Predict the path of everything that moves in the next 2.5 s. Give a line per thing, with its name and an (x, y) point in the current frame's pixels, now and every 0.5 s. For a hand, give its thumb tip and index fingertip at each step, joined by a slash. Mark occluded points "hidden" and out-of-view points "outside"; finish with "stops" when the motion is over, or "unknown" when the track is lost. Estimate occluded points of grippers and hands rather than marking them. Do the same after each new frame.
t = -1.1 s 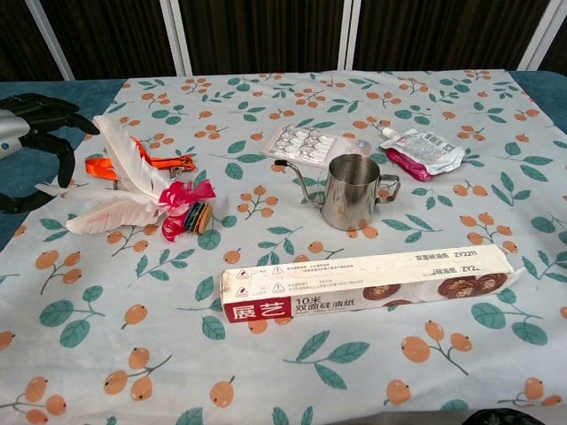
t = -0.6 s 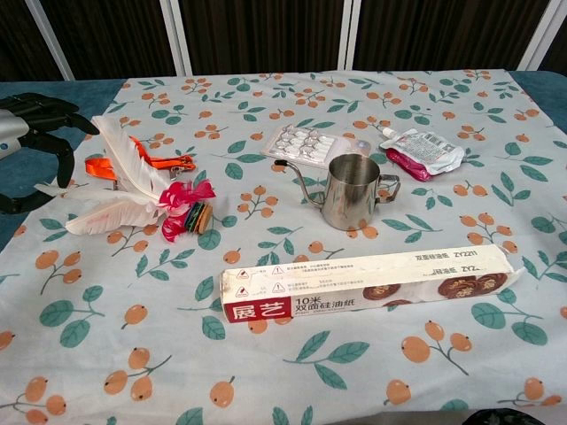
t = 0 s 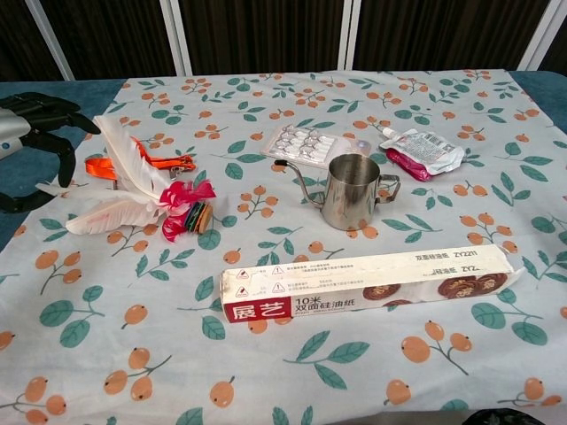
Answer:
white and pink feather shuttlecock: (143, 189) (154, 182) (180, 166) (214, 166) stops
left robot hand: (53, 192)/(65, 183) (82, 166)/(89, 161) (151, 132)/(158, 127) (206, 168)/(259, 127) (169, 107)/(213, 21) outside

